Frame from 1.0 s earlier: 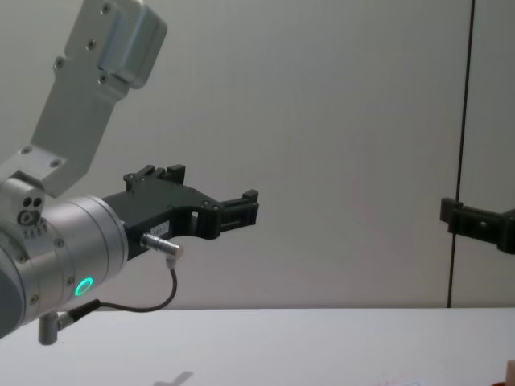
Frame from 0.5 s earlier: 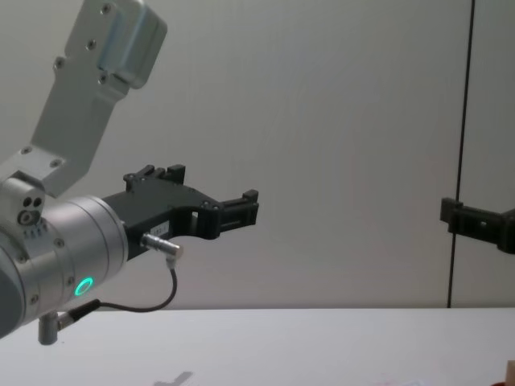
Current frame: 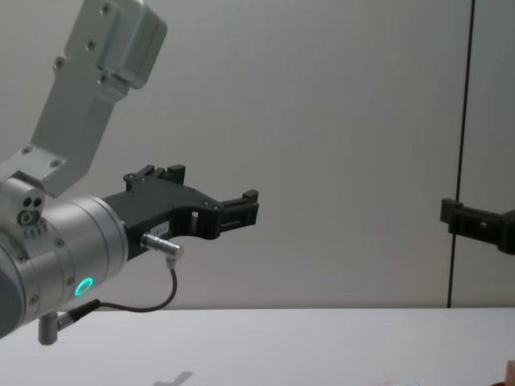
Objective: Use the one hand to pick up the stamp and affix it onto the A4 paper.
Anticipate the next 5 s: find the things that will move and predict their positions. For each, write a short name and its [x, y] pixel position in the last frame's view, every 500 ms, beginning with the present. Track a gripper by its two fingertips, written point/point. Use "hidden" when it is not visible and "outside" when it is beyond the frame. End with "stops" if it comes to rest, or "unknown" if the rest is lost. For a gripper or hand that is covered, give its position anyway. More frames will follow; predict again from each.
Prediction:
wooden stamp: [513, 376] [513, 376] [513, 376] [513, 376] [513, 376] [513, 376] hidden [512, 348] [447, 324] [385, 354] [381, 370]
right gripper: [446, 209]/[513, 189] [457, 239]/[513, 218] [482, 296]/[513, 272] [486, 342]/[513, 315] [485, 367]/[513, 340] [501, 377]/[513, 361] outside [509, 339]/[513, 335] [442, 314]/[461, 310] [380, 345]/[400, 339] [375, 366]/[395, 358]

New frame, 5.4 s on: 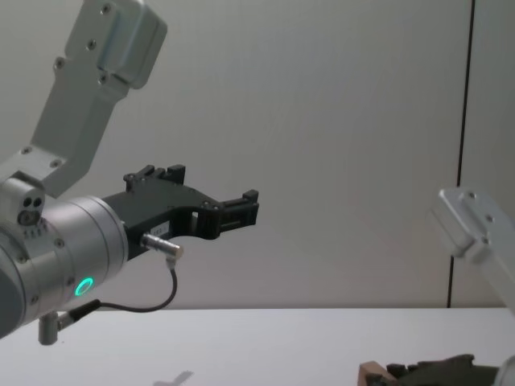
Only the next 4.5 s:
wooden stamp: [377, 384] [383, 384] [381, 384] [381, 354] [393, 288] [440, 278] [493, 322] [513, 360] [513, 377] hidden
right gripper: [371, 384]/[391, 374] [378, 384]/[398, 384] [377, 384]/[398, 384] [376, 350]/[396, 344] [388, 280]/[409, 273] [435, 269]/[456, 263] [490, 314]/[502, 309] [513, 355]/[513, 349] [506, 369]/[513, 355] [494, 367]/[513, 343]

